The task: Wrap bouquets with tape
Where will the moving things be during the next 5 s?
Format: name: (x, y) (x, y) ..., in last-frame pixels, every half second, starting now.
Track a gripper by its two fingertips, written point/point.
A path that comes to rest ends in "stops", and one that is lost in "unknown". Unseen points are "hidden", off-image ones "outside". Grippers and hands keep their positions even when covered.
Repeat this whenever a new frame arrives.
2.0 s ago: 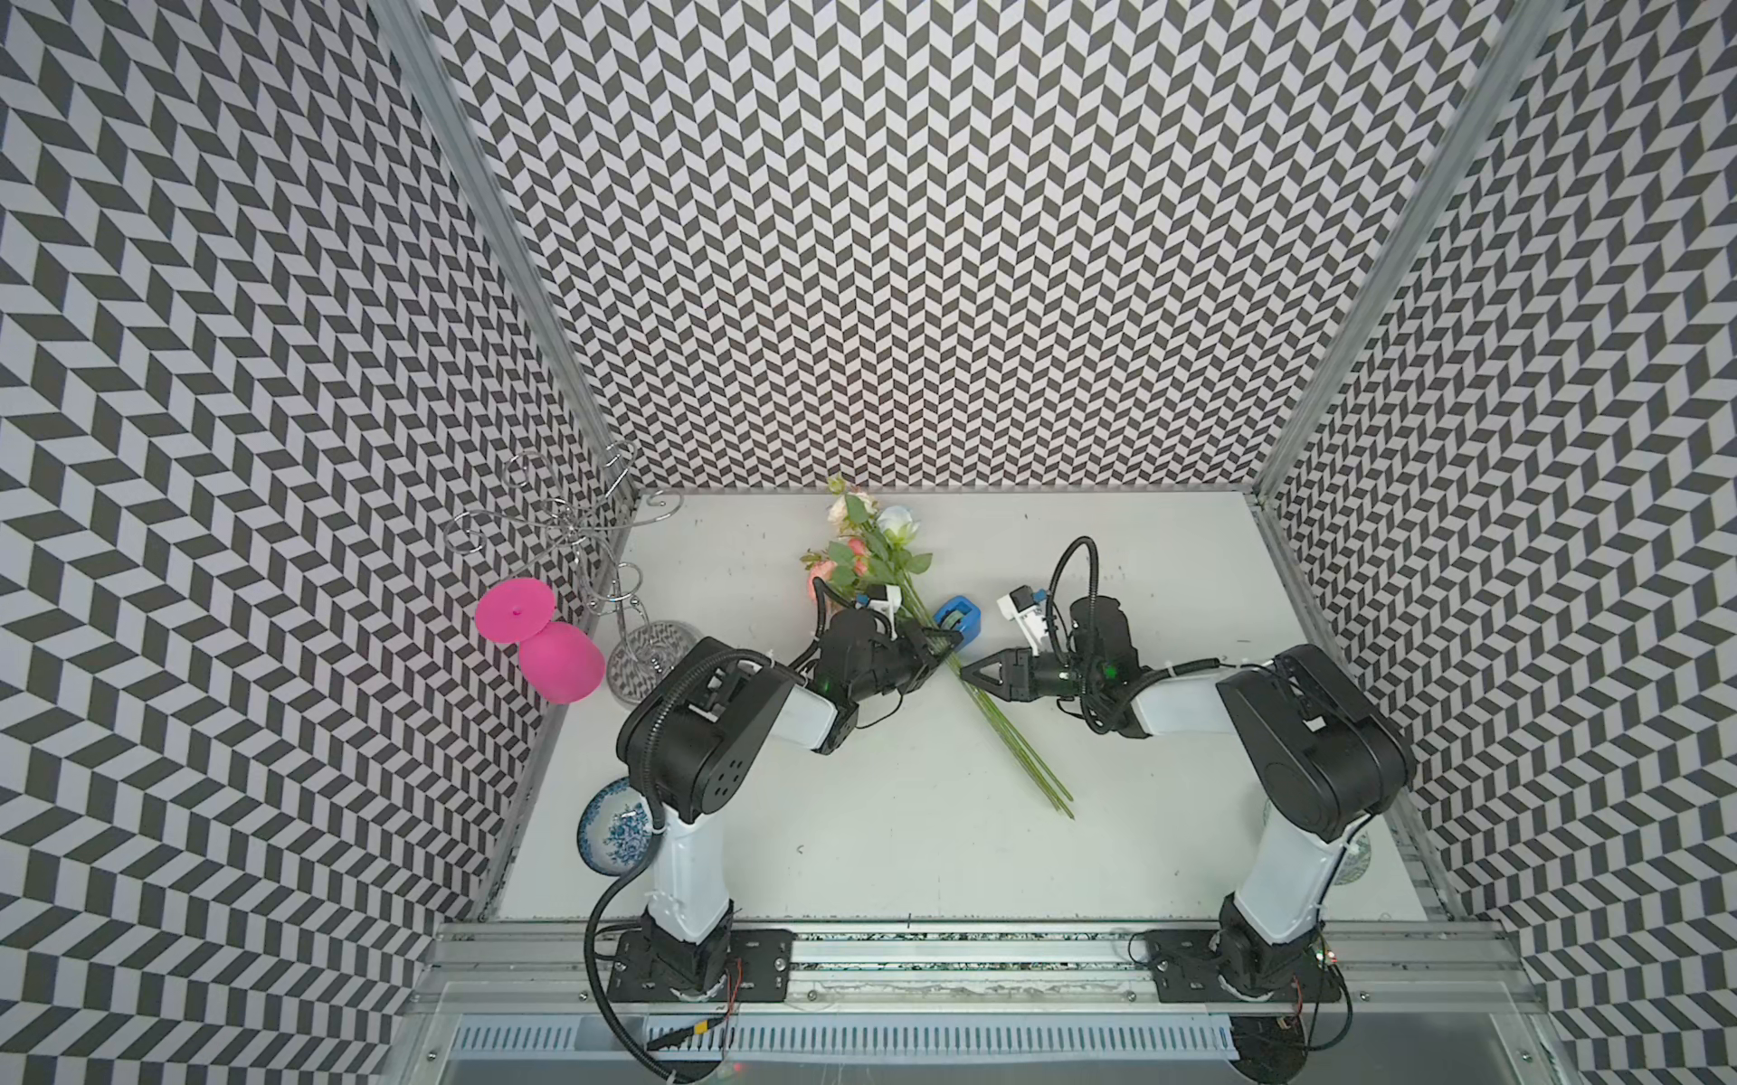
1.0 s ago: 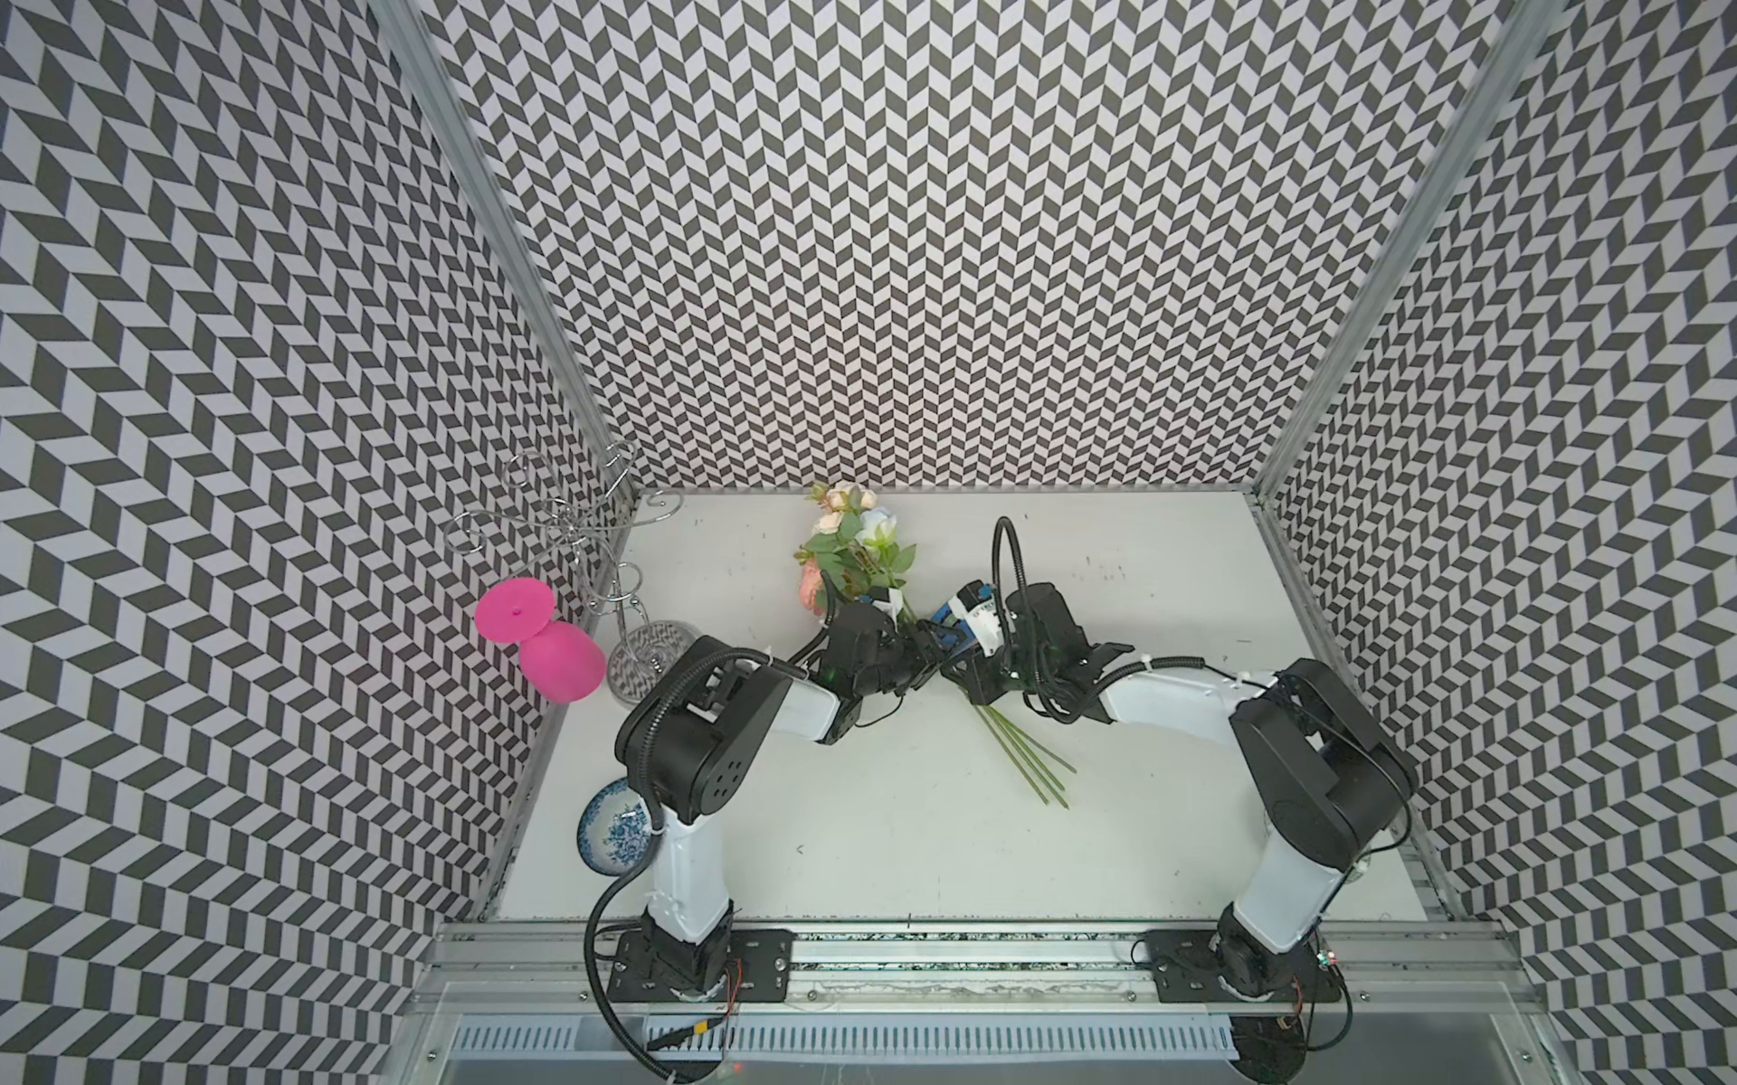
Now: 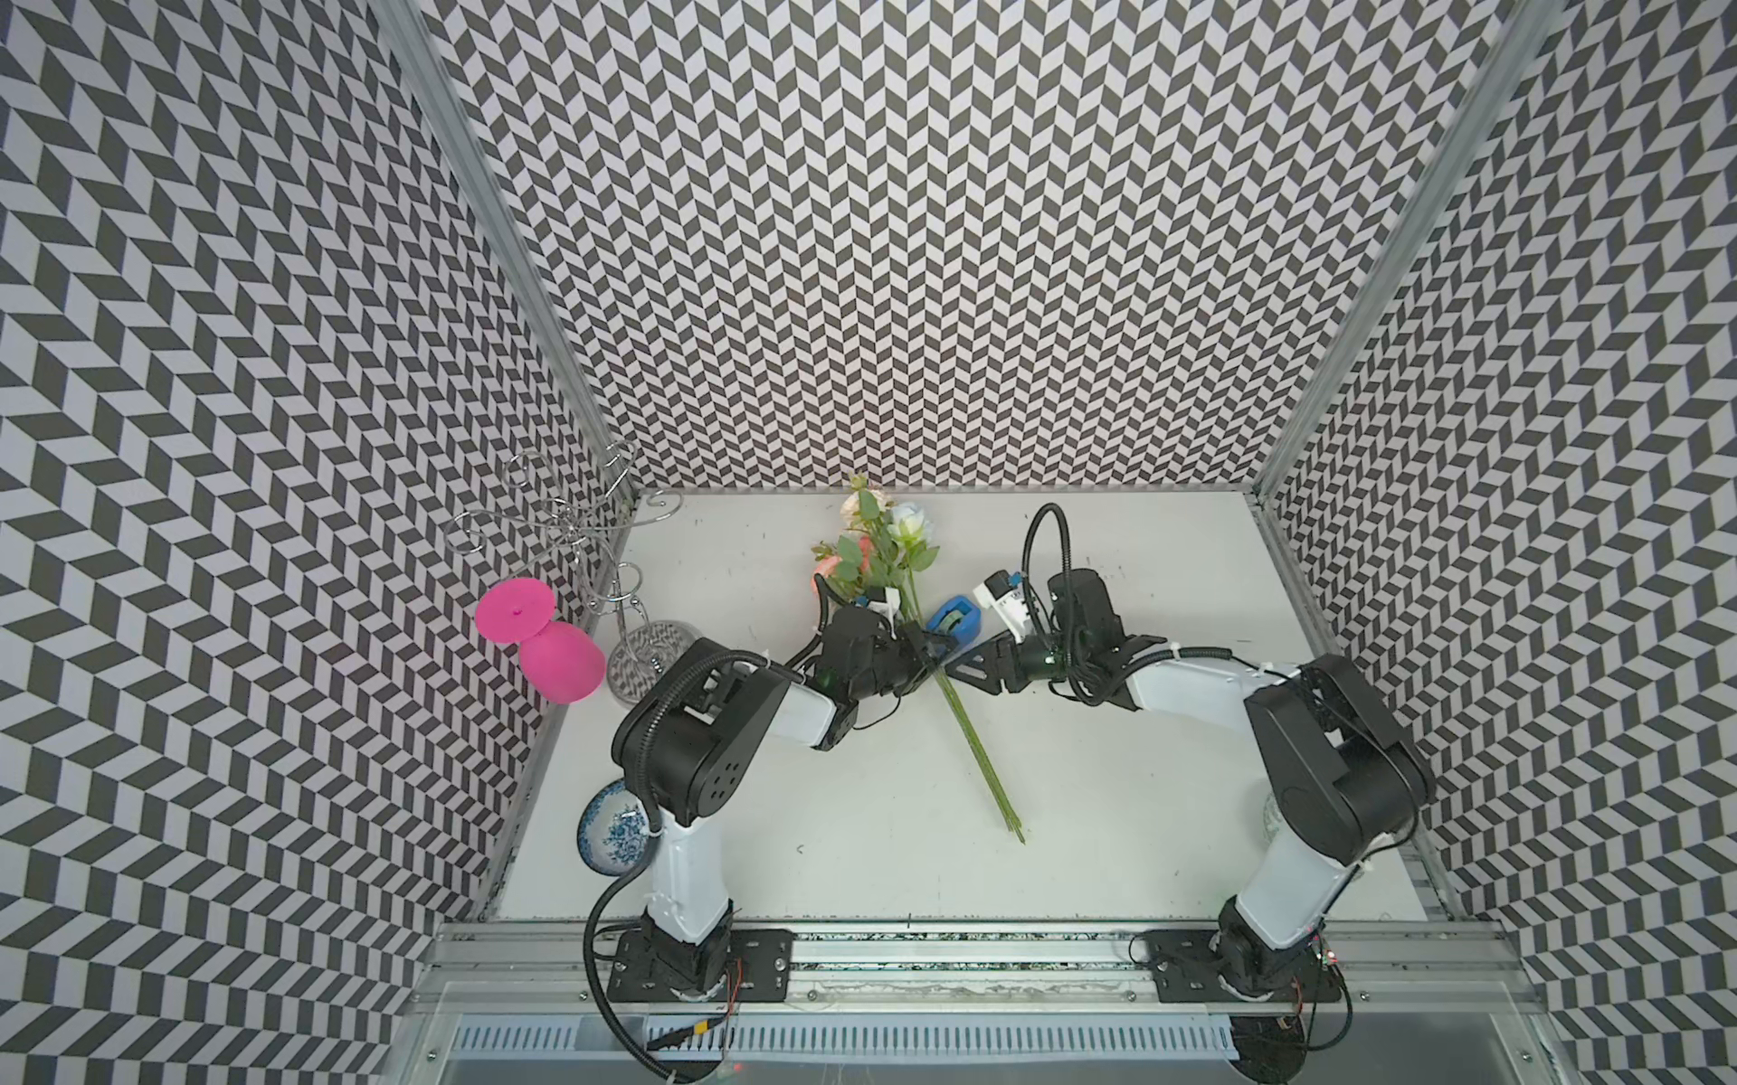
blue tape dispenser: (953, 624) (950, 632) (950, 635) (946, 637) (943, 640) (922, 666) stops

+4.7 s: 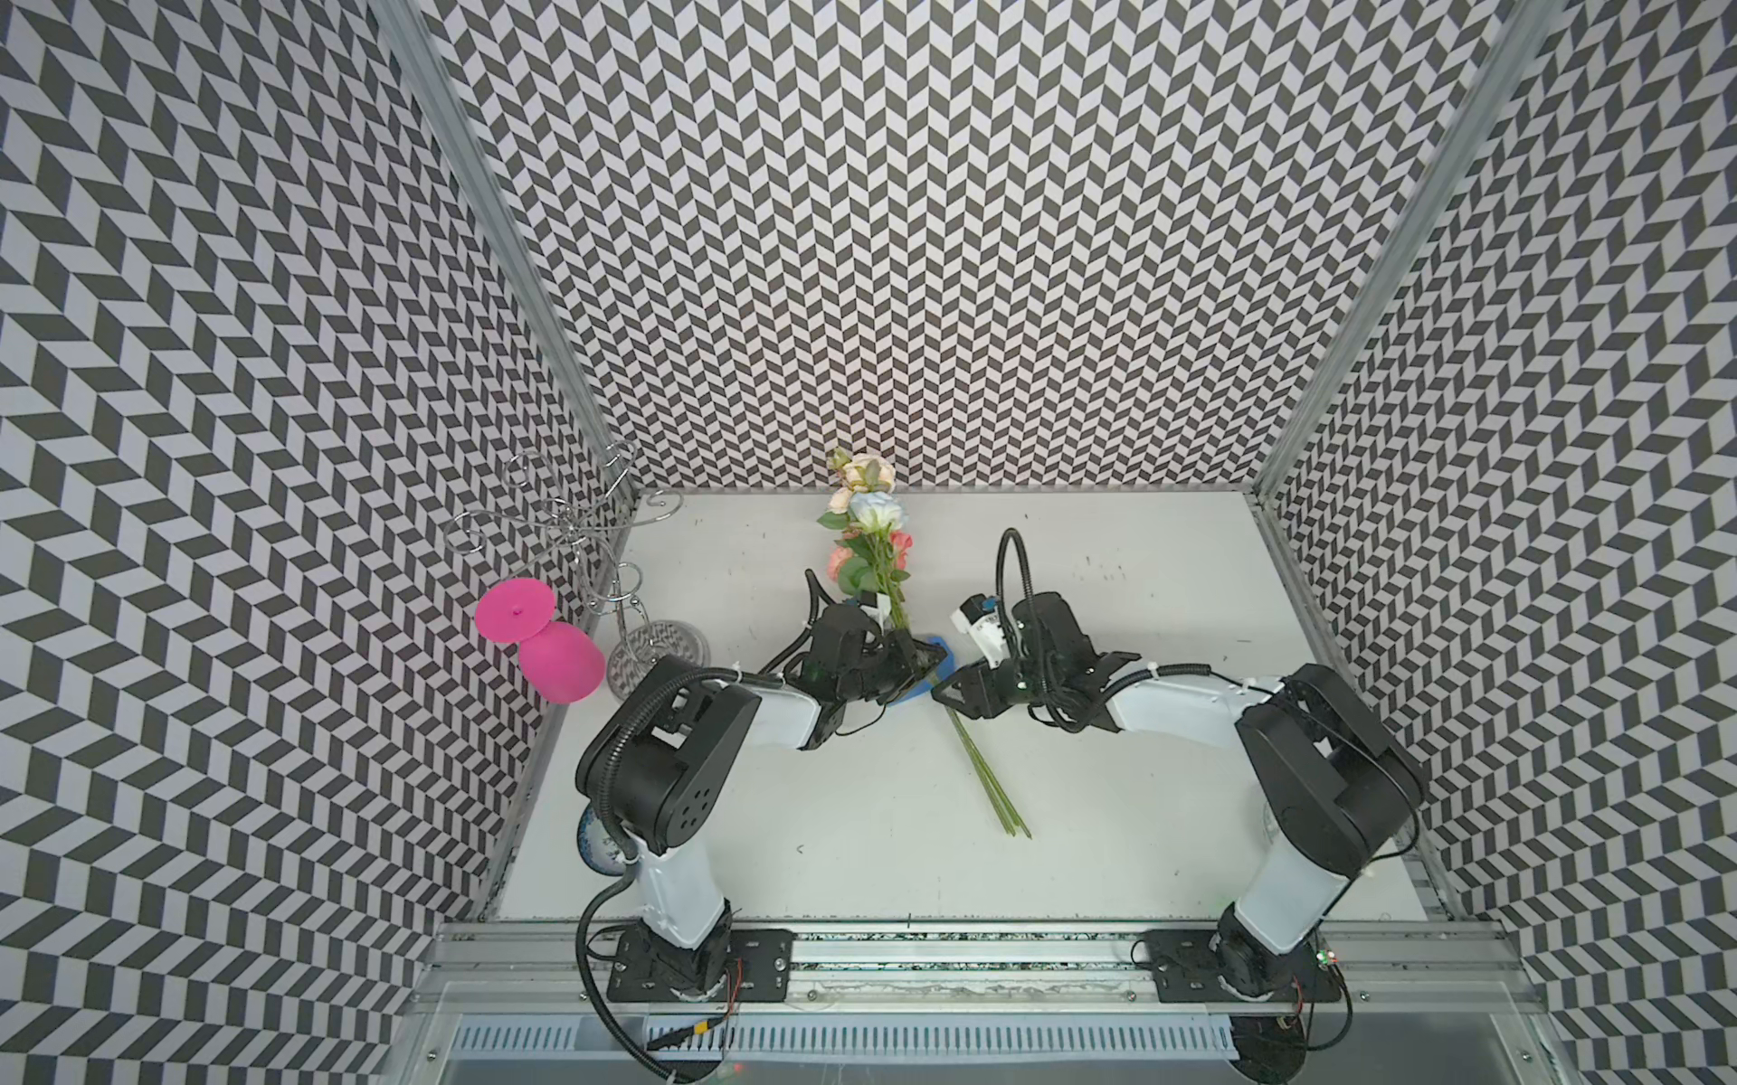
left gripper: (942, 659)/(939, 646) (937, 655)/(933, 642) (932, 651)/(927, 638) (928, 649)/(923, 636) (927, 653)/(923, 640) stops

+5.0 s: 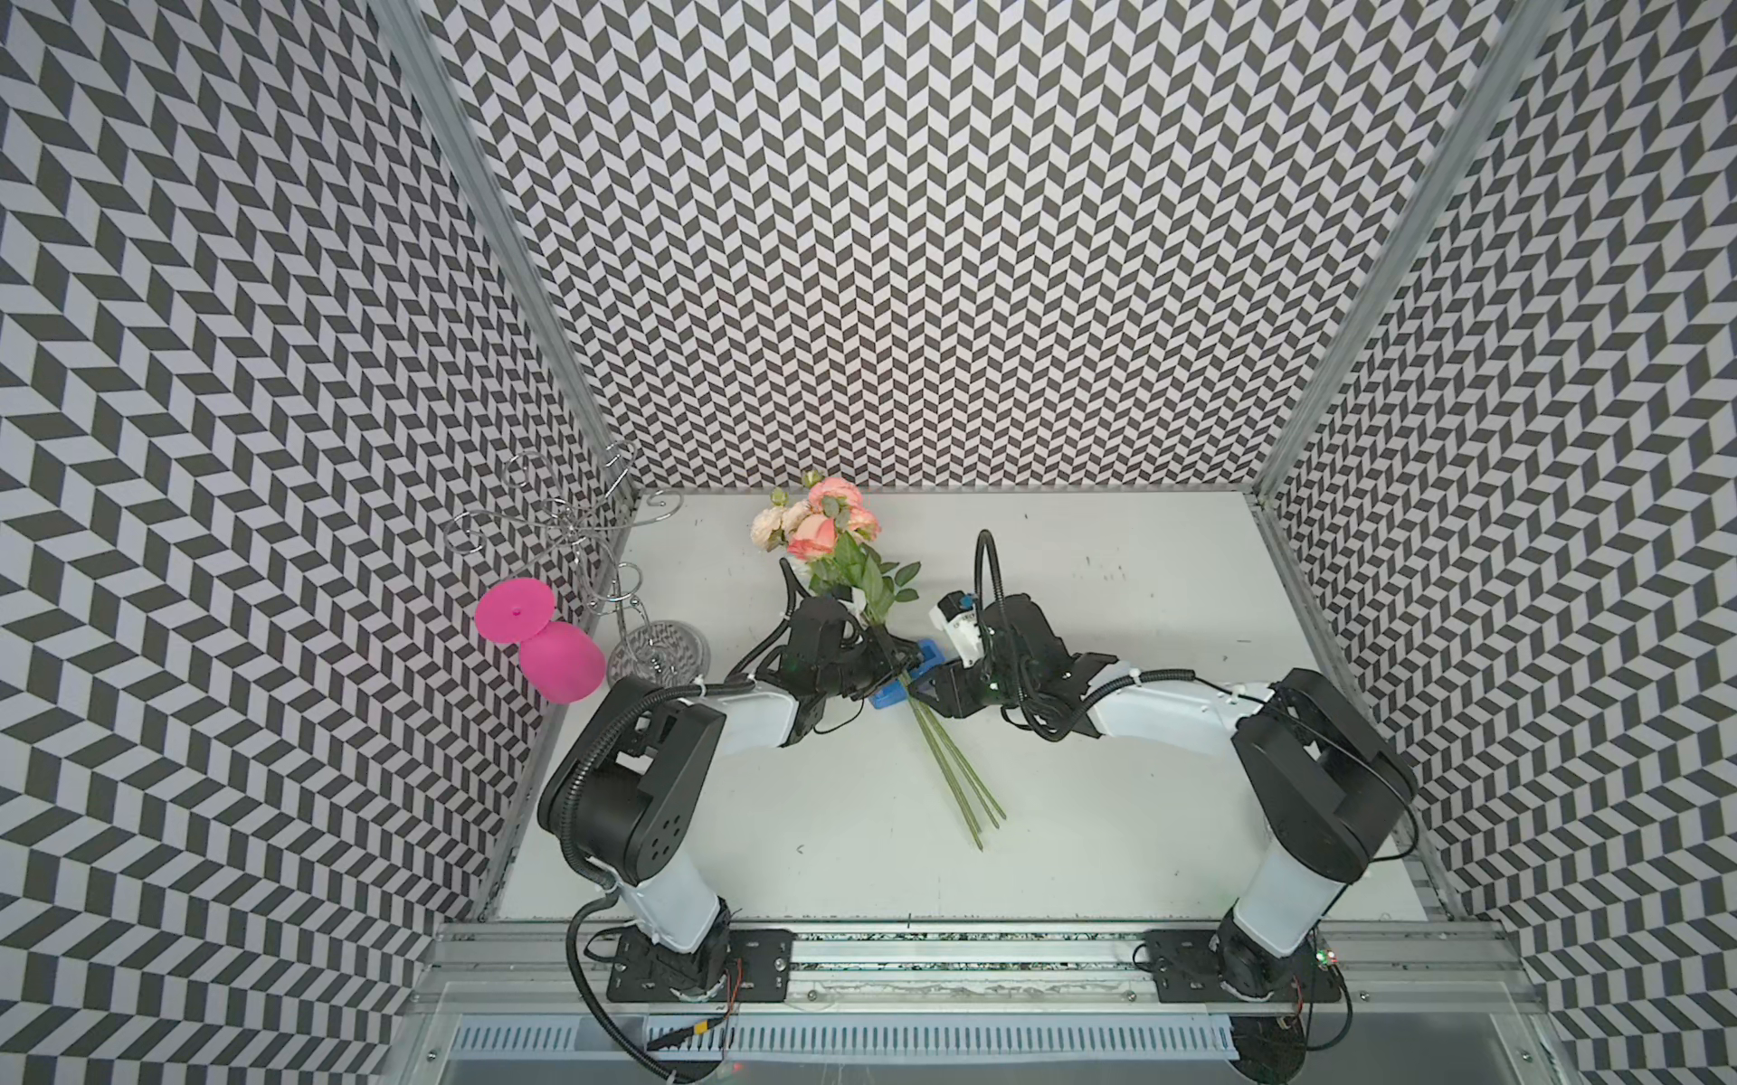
artificial flower bouquet: (874, 627) (863, 636) (851, 643) (842, 649) (834, 664) (828, 673) stops
left gripper: (915, 659)/(912, 646) (910, 666)/(908, 653) (891, 674)/(888, 660) (880, 681)/(878, 668) (872, 696)/(869, 683) (867, 705)/(864, 691) (870, 703)/(868, 689) (869, 703)/(866, 689) stops
right gripper: (909, 692)/(912, 681) (929, 663)/(932, 652) (920, 656)/(925, 646) (920, 656)/(925, 645) (920, 654)/(925, 644) (913, 655)/(918, 644) (878, 661)/(879, 650) (865, 681)/(865, 668) (848, 691)/(845, 677) (839, 700)/(836, 686) (830, 713)/(828, 700)

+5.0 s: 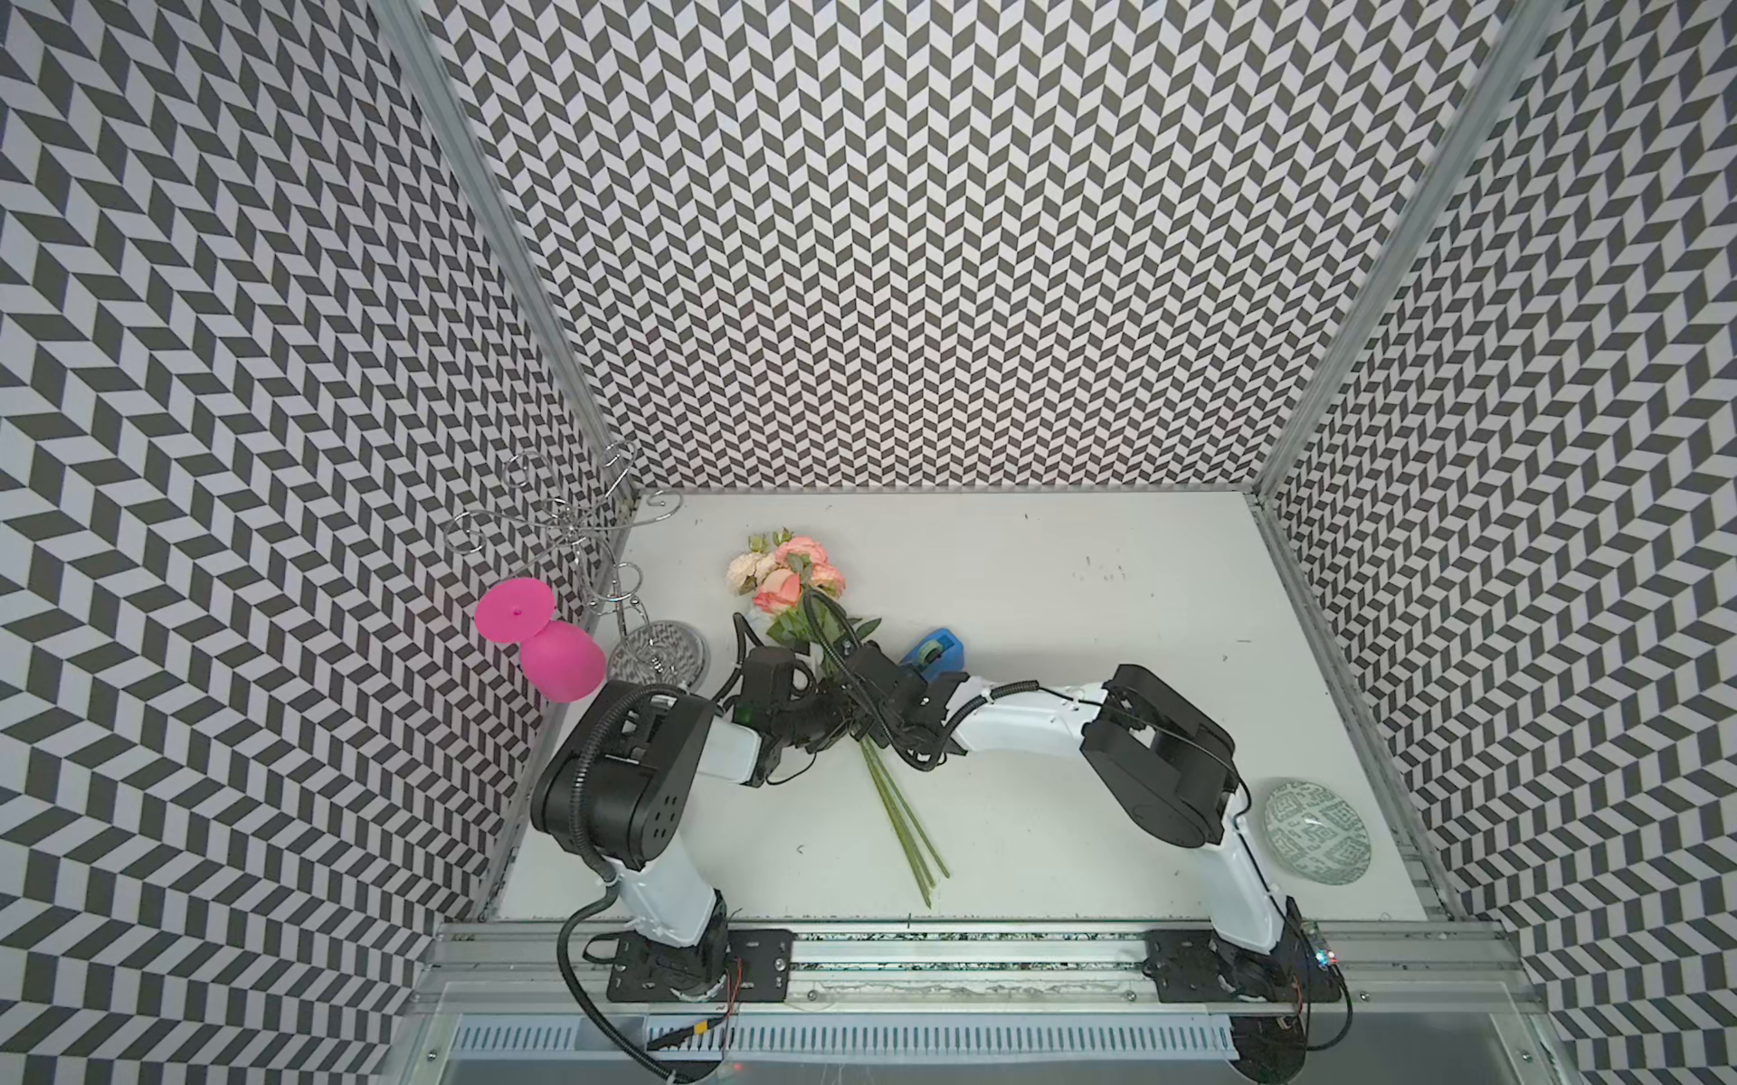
artificial flower bouquet: (833, 678) (833, 648) (841, 561) (839, 537) (835, 538) (833, 554) (843, 561) (841, 552) (840, 542) (836, 542) (828, 556)
left gripper: (863, 713)/(858, 700) (858, 678)/(855, 665) (882, 591)/(877, 580) (889, 572)/(880, 561) (891, 570)/(883, 559) (887, 581)/(879, 569) (890, 594)/(882, 582) (888, 593)/(881, 581) (886, 592)/(880, 579) (882, 600)/(876, 587) (874, 621)/(869, 609)
right gripper: (830, 713)/(828, 700) (850, 670)/(852, 659) (877, 675)/(885, 662) (863, 667)/(871, 654) (864, 667)/(868, 656) (860, 674)/(864, 663) (854, 674)/(859, 663) (857, 670)/(863, 659) (861, 667)/(866, 656) (855, 669)/(862, 657) (836, 679)/(847, 664)

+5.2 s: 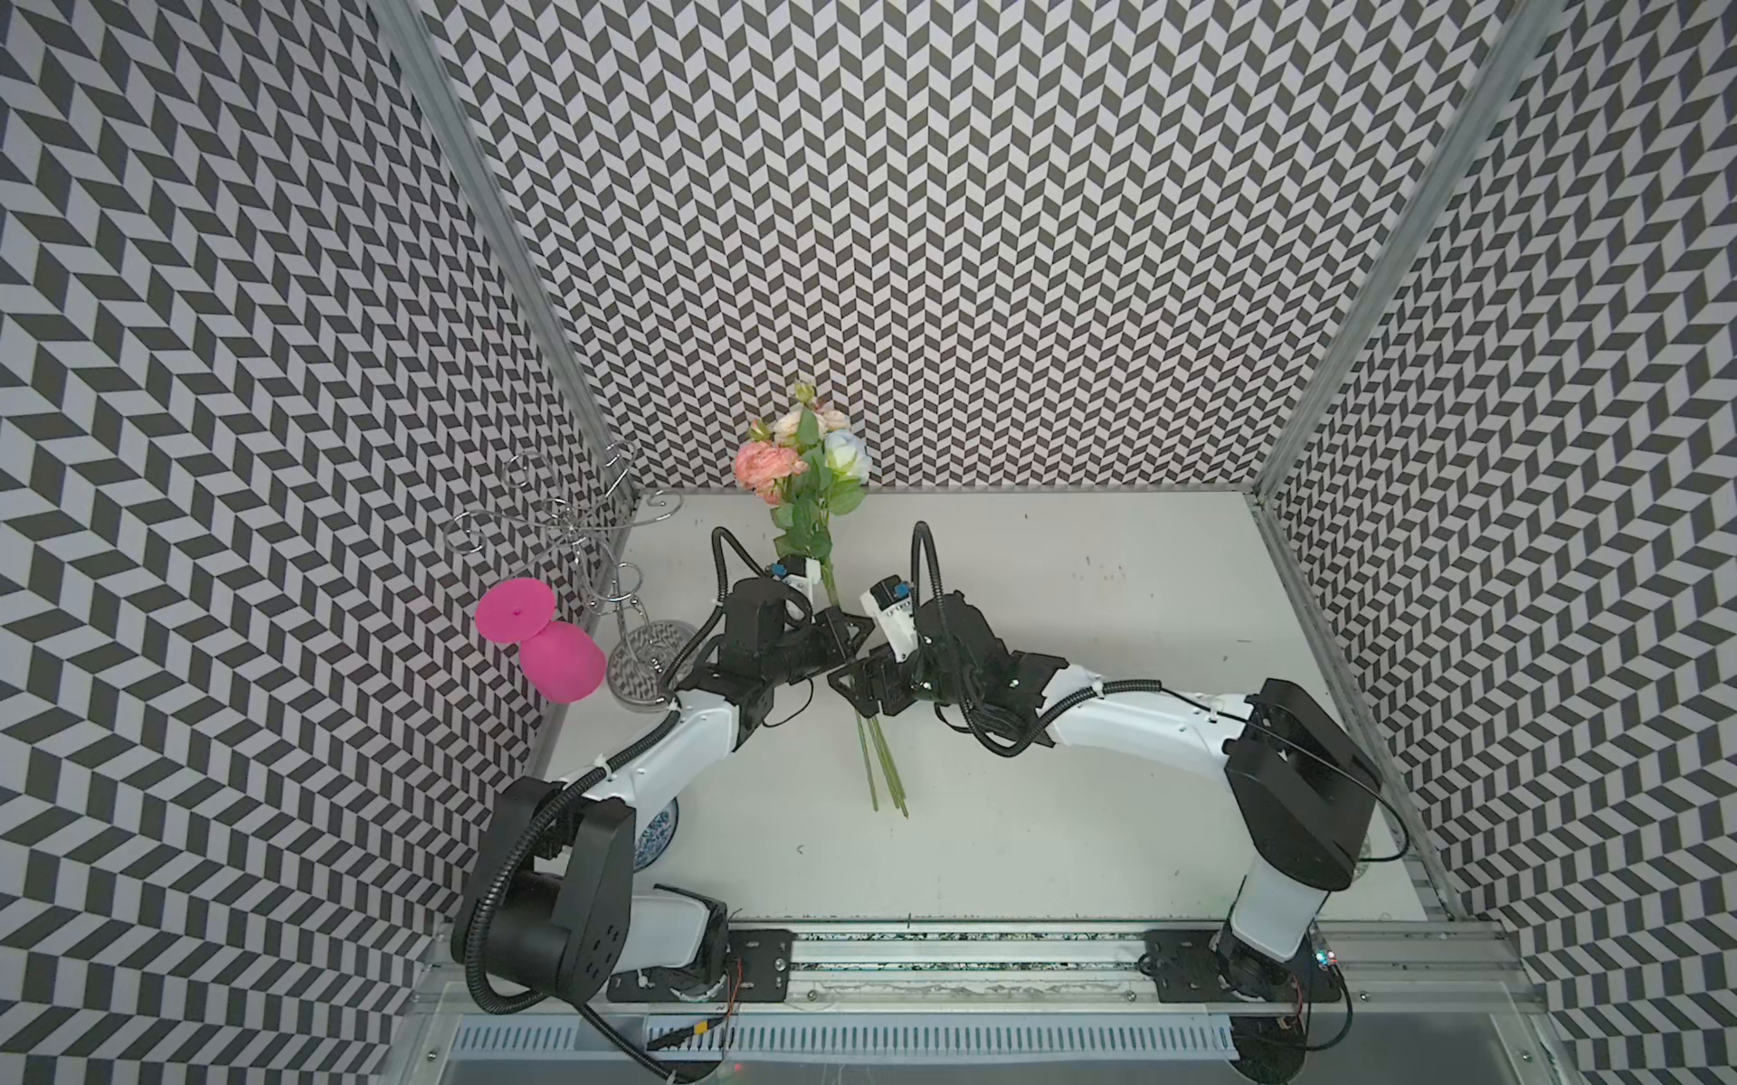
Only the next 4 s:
artificial flower bouquet: (825, 561) (794, 593) (785, 603) stops
left gripper: (871, 629)/(866, 618) (826, 641)/(809, 637) (814, 649)/(784, 653) (815, 631)/(795, 615) (820, 597)/(825, 545) (806, 664)/(801, 610) (779, 678)/(768, 629) stops
right gripper: (828, 684)/(841, 667) (938, 699)/(905, 657) (966, 691)/(931, 650) (1025, 648)/(1000, 604) (1118, 581)/(1110, 529) (1137, 656)/(1137, 605) stops

